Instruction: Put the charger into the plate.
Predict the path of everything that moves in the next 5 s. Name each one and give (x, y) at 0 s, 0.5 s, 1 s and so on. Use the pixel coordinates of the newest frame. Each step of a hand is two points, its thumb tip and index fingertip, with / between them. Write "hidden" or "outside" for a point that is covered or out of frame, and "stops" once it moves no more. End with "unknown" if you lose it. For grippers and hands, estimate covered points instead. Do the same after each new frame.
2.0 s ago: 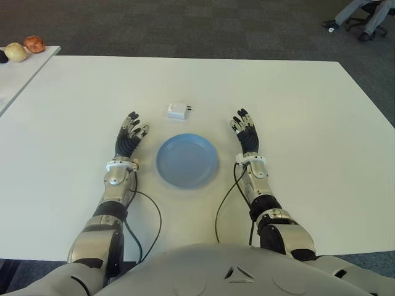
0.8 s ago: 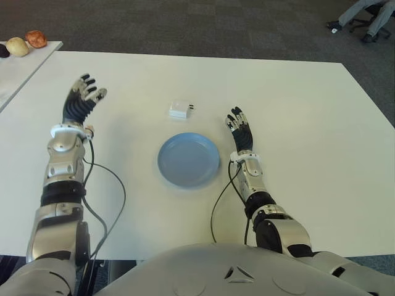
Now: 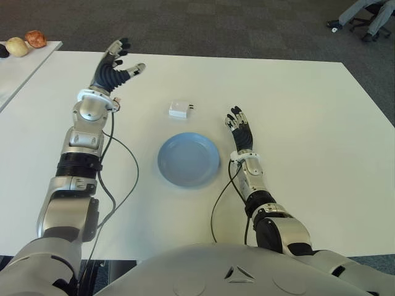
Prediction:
white charger: (179, 110) (179, 110) (179, 110) (179, 110) (179, 110) (178, 111) (176, 111) (171, 110) (163, 112) (153, 117) (143, 121)
left robot hand: (144, 65)/(127, 39) (172, 97)/(167, 57) (179, 111)/(178, 75) (186, 124)/(189, 92) (187, 131)/(193, 105) (189, 132)/(193, 108) (187, 132)/(190, 108) (183, 131)/(185, 107) (173, 133)/(177, 109) (159, 139)/(167, 115) (144, 145)/(157, 121)

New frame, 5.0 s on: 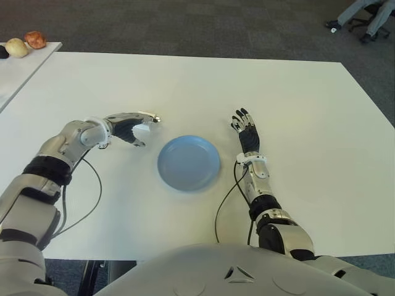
left robot hand: (144, 145)/(157, 121) (137, 152)/(155, 128) (131, 163)/(154, 135) (129, 168)/(154, 140) (134, 161)/(157, 131) (146, 134)/(162, 101) (149, 127)/(161, 96) (149, 134)/(161, 106) (148, 142)/(158, 119) (143, 143)/(154, 122) (142, 146)/(154, 126)

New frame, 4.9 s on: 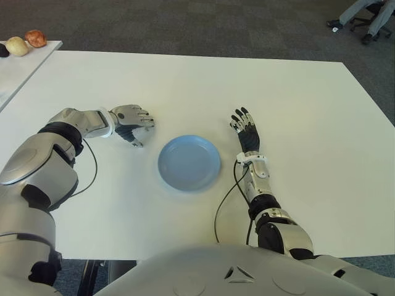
white charger: (140, 126) (138, 125) (137, 125) (136, 125) (132, 126) stops
left robot hand: (143, 146)/(154, 126) (142, 146)/(154, 125) (142, 146)/(153, 123) (143, 145)/(151, 121) (149, 135)/(153, 110) (153, 130)/(154, 103) (156, 125)/(155, 96) (150, 127)/(144, 103) (143, 129)/(132, 109) (139, 131)/(126, 113) (139, 132)/(125, 115)

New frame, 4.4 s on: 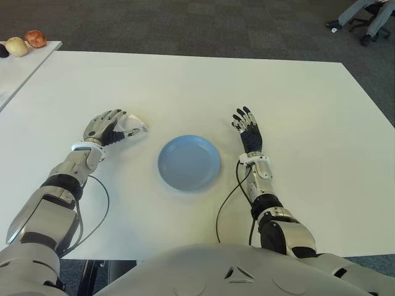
white charger: (132, 126) (132, 126) (132, 126) (132, 126) (132, 126) (131, 124) (127, 122) (123, 120) stops
left robot hand: (139, 131)/(127, 113) (139, 132)/(126, 115) (138, 133)/(125, 116) (138, 134)/(124, 118) (138, 134)/(124, 117) (138, 132)/(121, 116) (134, 129)/(116, 115) (129, 128)/(113, 113) (130, 127)/(115, 111) (130, 127)/(116, 110) (130, 125)/(117, 106)

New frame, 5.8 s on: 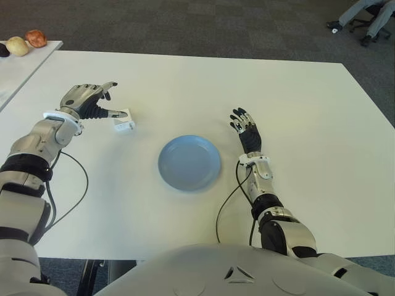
white charger: (123, 120) (123, 120) (123, 120) (123, 120) (124, 120) (125, 120) (128, 120) (127, 120) (127, 120) (131, 126) (141, 139)
left robot hand: (127, 115)/(117, 84) (124, 113)/(115, 88) (128, 121)/(118, 97) (132, 126)/(122, 103) (135, 129)/(126, 107) (138, 131)/(129, 110) (140, 131)/(131, 110) (138, 131)/(130, 110) (138, 132)/(129, 110) (141, 142)/(139, 116) (142, 157)/(148, 130)

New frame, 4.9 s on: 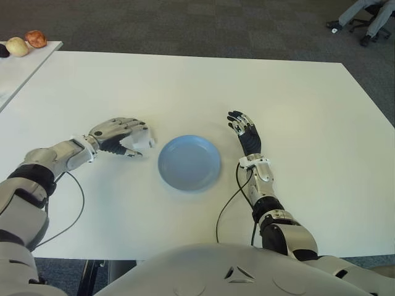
white charger: (141, 138) (142, 144) (143, 147) stops
left robot hand: (142, 155)/(147, 128) (143, 164)/(150, 136) (143, 170)/(151, 141) (143, 171)/(151, 141) (144, 168)/(151, 138) (146, 160)/(152, 130) (148, 149)/(153, 119) (151, 146)/(154, 117) (150, 148)/(153, 120) (149, 151)/(151, 124) (149, 156)/(150, 129)

